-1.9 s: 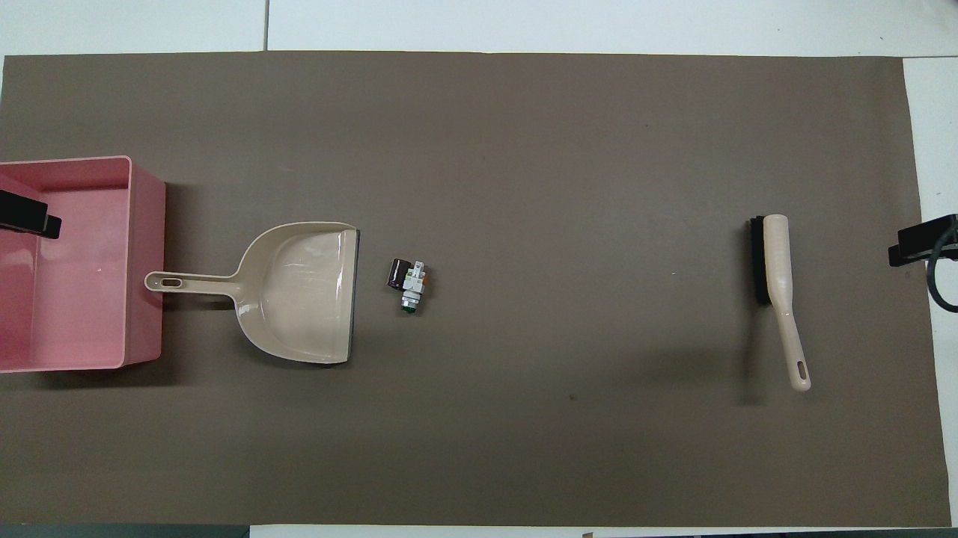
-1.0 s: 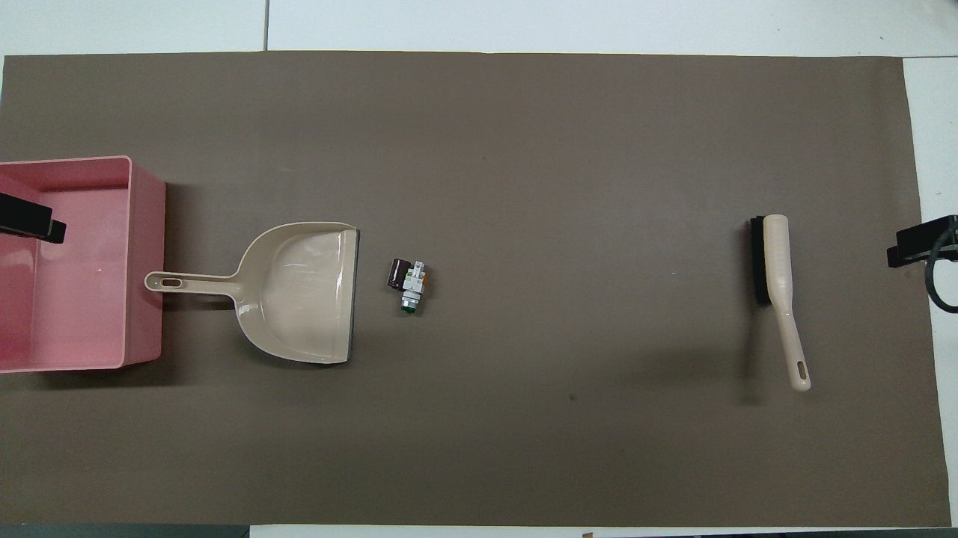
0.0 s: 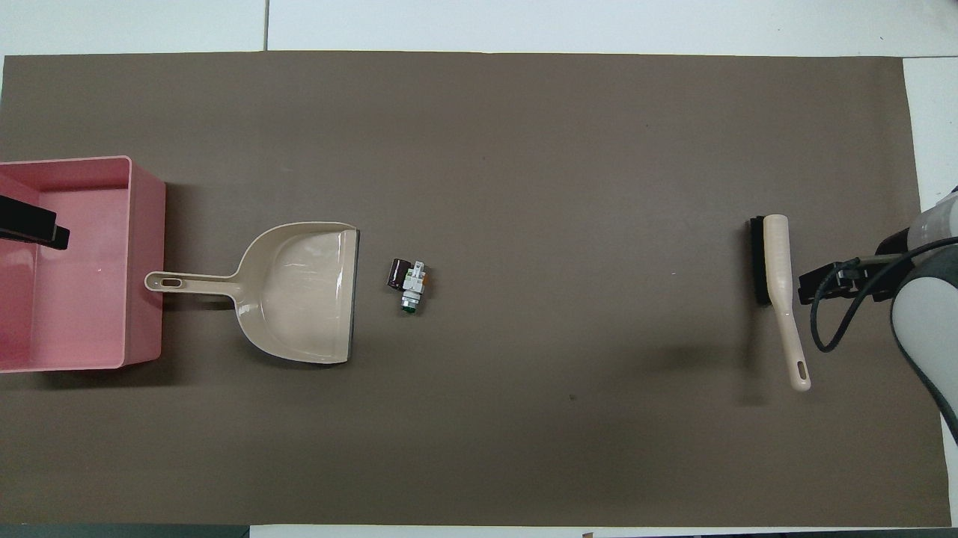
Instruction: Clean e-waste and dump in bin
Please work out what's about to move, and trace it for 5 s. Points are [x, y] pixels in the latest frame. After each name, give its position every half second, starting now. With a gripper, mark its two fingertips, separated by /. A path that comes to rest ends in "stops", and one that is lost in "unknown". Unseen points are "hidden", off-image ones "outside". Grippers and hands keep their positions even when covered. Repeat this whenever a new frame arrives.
beige dustpan: [281, 291] [281, 291] [281, 291] [281, 291] [281, 291] [281, 291] [281, 291] [282, 281] [280, 273] [275, 269] [289, 278]
beige hand brush with black bristles: [780, 290] [780, 290] [780, 290] [780, 290] [780, 290] [779, 290] [775, 290] [709, 285] [642, 287] [575, 305] [541, 314]
robot's left gripper: [53, 237]/outside [53, 244]/outside [60, 266]/[19, 204] [82, 283]/[74, 212] [150, 288]/[145, 226] [194, 299]/[188, 245] [215, 307]/[208, 257] [216, 300]/[211, 264] [211, 287]/[209, 268] [200, 271]/[202, 249] [216, 271]/[220, 251]
robot's right gripper: [876, 292]/[806, 295] [844, 321]/[781, 325] [826, 325]/[770, 328] [824, 329]/[775, 333] [816, 334]/[776, 337] [810, 338]/[777, 341] [797, 339]/[782, 341] [774, 328]/[757, 331] [669, 344]/[652, 347] [598, 362]/[581, 363] [558, 377]/[541, 378]

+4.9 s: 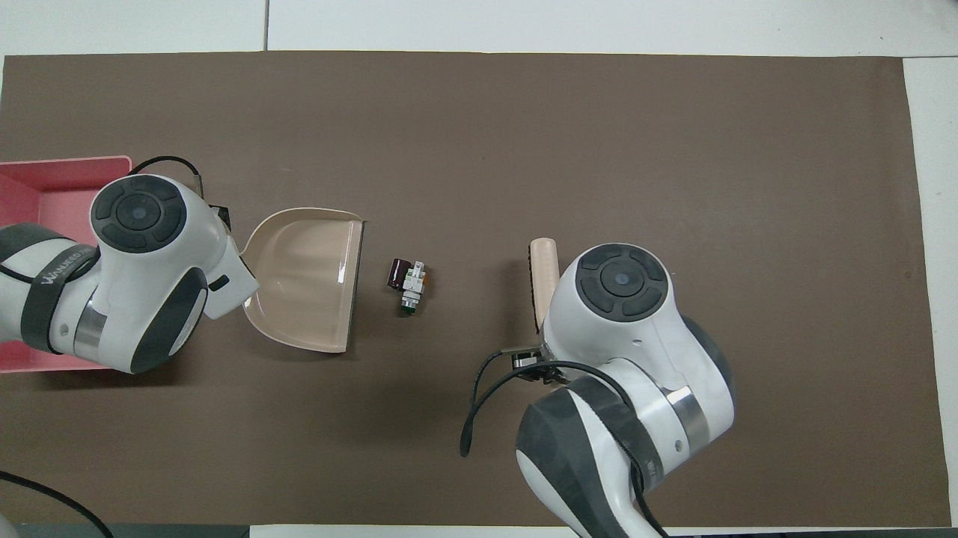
beige dustpan: [287, 278] [301, 277] [310, 276] [313, 276] [313, 276] [313, 276] [316, 274] [319, 270] [280, 259] [186, 247] [64, 241]
beige hand brush with black bristles: [548, 312] [501, 322] [462, 320] [430, 319] [403, 317] [379, 311] [371, 316] [452, 310] [650, 299] [786, 296] [782, 302]
small black electronic component: [398, 273] [398, 273] [398, 273] [391, 273] [372, 264] [340, 250] [319, 244] [331, 248] [287, 234] [185, 215] [64, 207]
white push-button switch: [413, 287] [413, 287] [413, 287] [405, 287] [386, 283] [362, 278] [353, 274] [354, 271] [318, 259] [229, 246] [110, 241]
robot's left gripper: [214, 272]/[218, 251] [229, 272]/[232, 252] [240, 273]/[242, 254] [240, 273]/[243, 254] [240, 274]/[243, 254] [240, 275]/[243, 255] [243, 274]/[246, 255] [254, 274]/[255, 255] [223, 266]/[224, 246] [113, 264]/[112, 241] outside
robot's right gripper: [568, 374]/[551, 375] [511, 388]/[495, 388] [473, 372]/[457, 373] [438, 371]/[423, 371] [412, 378]/[397, 378] [379, 366]/[364, 365] [359, 374]/[343, 372] [440, 363]/[423, 363] [682, 357]/[665, 359] [835, 346]/[818, 348] [807, 350]/[791, 351]

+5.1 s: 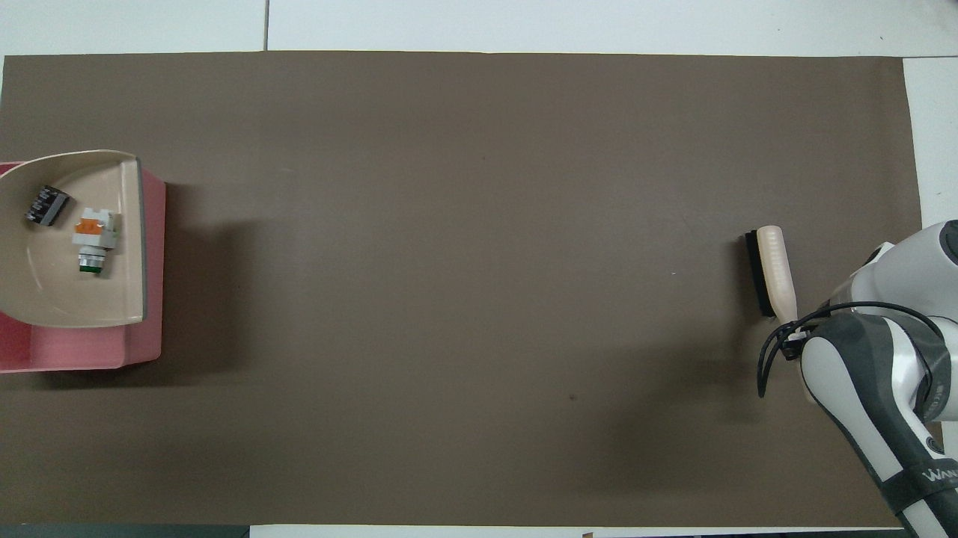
beige dustpan: [48, 241] [5, 254] [18, 256] [22, 262] [94, 271] [207, 278] [263, 279] [278, 276] stops
beige hand brush with black bristles: [781, 303] [780, 308] [769, 321] stops
small black electronic component: [48, 206] [2, 224] hidden hidden hidden hidden hidden hidden hidden hidden hidden
white push-button switch: [94, 241] [15, 254] [109, 300] [93, 323] [84, 333] hidden hidden hidden hidden [82, 333] [82, 333]
robot's left gripper: outside outside outside outside outside [138, 268]/[145, 246] [196, 270]/[200, 250] [208, 272]/[210, 253] [213, 275]/[214, 256] [195, 297]/[182, 244] [182, 304]/[131, 271]
robot's right gripper: [808, 351]/[791, 352] [806, 356]/[788, 358] [828, 348]/[775, 352] [868, 298]/[801, 302] [953, 271]/[868, 277] [931, 247]/[850, 252] [946, 235]/[862, 241] [949, 234]/[865, 239] [953, 233]/[869, 237] [941, 233]/[860, 236] [942, 233]/[860, 236]

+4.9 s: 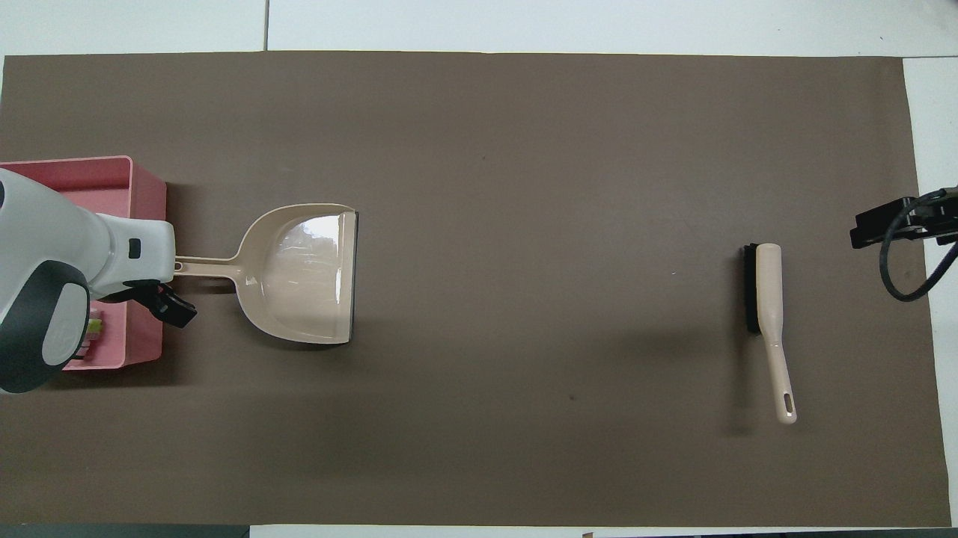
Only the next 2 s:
robot's left gripper: [180, 307]/[133, 268] [161, 269]/[92, 257] [57, 249]/outside [32, 245]/outside [22, 244]/outside

